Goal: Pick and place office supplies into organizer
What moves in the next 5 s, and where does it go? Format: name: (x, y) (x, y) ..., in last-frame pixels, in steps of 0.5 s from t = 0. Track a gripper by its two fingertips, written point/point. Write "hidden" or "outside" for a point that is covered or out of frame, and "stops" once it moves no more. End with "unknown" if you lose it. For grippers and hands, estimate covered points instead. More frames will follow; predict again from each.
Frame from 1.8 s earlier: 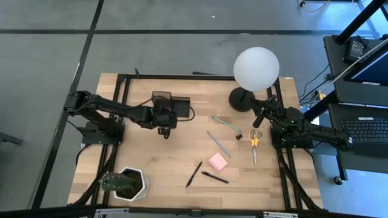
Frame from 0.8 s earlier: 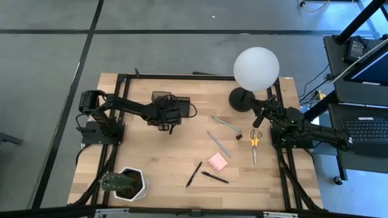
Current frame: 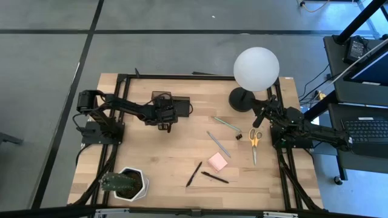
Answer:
black pen: (194, 174) (194, 174) (194, 174) (194, 174) (194, 174) (194, 174) hidden (194, 174) (194, 174) (194, 172) (193, 162)
robot's left gripper: (165, 110)/(165, 110) (166, 109)/(167, 111) (166, 108)/(167, 111) (172, 110)/(172, 114) (192, 146)/(190, 151) (197, 166)/(194, 173) (197, 164)/(197, 172) (193, 170)/(194, 177) (193, 170)/(194, 177) (187, 166)/(187, 169) (188, 152)/(188, 153)

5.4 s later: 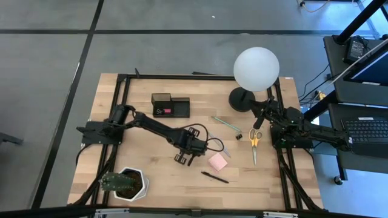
black pen: (195, 154) (193, 151) (193, 147) hidden hidden hidden hidden hidden (158, 95) (155, 96) (152, 97)
robot's left gripper: (190, 145)/(189, 146) (185, 141)/(185, 142) (185, 142)/(183, 146) (185, 143)/(184, 144) (184, 140)/(184, 141) (179, 128)/(179, 129) (164, 106)/(164, 107) (161, 96)/(161, 96) (157, 92)/(156, 92) (152, 94)/(151, 95) (148, 96)/(148, 97)

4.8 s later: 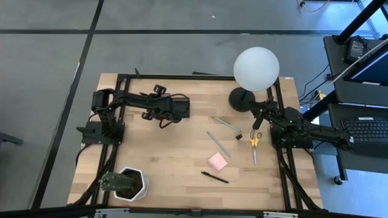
robot's left gripper: (149, 95)/(149, 96) (149, 97)/(149, 97) (151, 98)/(151, 99) (152, 96)/(150, 99) (158, 95)/(157, 98) (171, 107)/(172, 111) (175, 125)/(175, 129) (174, 134)/(174, 138) stops
robot's right gripper: (246, 104)/(248, 101) (246, 104)/(248, 101) (246, 104)/(248, 101) (246, 104)/(248, 101) (246, 104)/(248, 101) (245, 106)/(246, 104) (243, 111)/(244, 108) (242, 121)/(242, 118) (236, 127)/(236, 124) (235, 133)/(235, 130) (235, 134)/(235, 128)

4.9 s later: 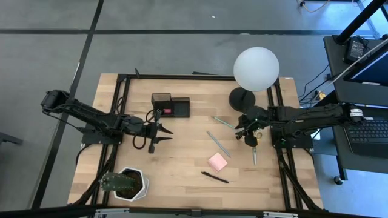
robot's right gripper: (235, 135)/(235, 129) (236, 137)/(236, 129) (237, 140)/(237, 133) (238, 139)/(238, 135) (237, 138)/(237, 136) (238, 139)/(238, 137) (238, 138)/(238, 136) (238, 139)/(238, 138) stops

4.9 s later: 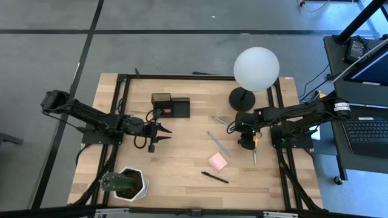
black binder clip: (239, 141) (239, 141) (233, 138) (206, 126) (179, 115) (161, 112) stops
robot's right gripper: (240, 141)/(241, 138) (240, 140)/(240, 139) (233, 139)/(233, 139) (209, 121)/(209, 121) (181, 118)/(181, 118) (167, 112)/(167, 112) (168, 112)/(168, 111) (170, 113)/(171, 110) (200, 120)/(201, 116) (208, 126)/(209, 123) (205, 129)/(206, 126)

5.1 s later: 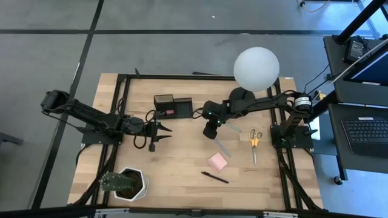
gray-blue pen: (219, 144) (219, 144) (219, 144) (219, 144) (219, 144) (219, 144) (219, 144) (220, 143) (222, 141) (224, 138) (225, 139)
robot's right gripper: (205, 129)/(207, 126) (206, 130)/(207, 126) (209, 132)/(212, 125) (207, 133)/(210, 126) (205, 136)/(209, 129) (206, 136)/(209, 129) (207, 134)/(209, 129) (208, 134)/(209, 133) (209, 133)/(209, 133) (210, 135)/(210, 134) (212, 137)/(213, 135)

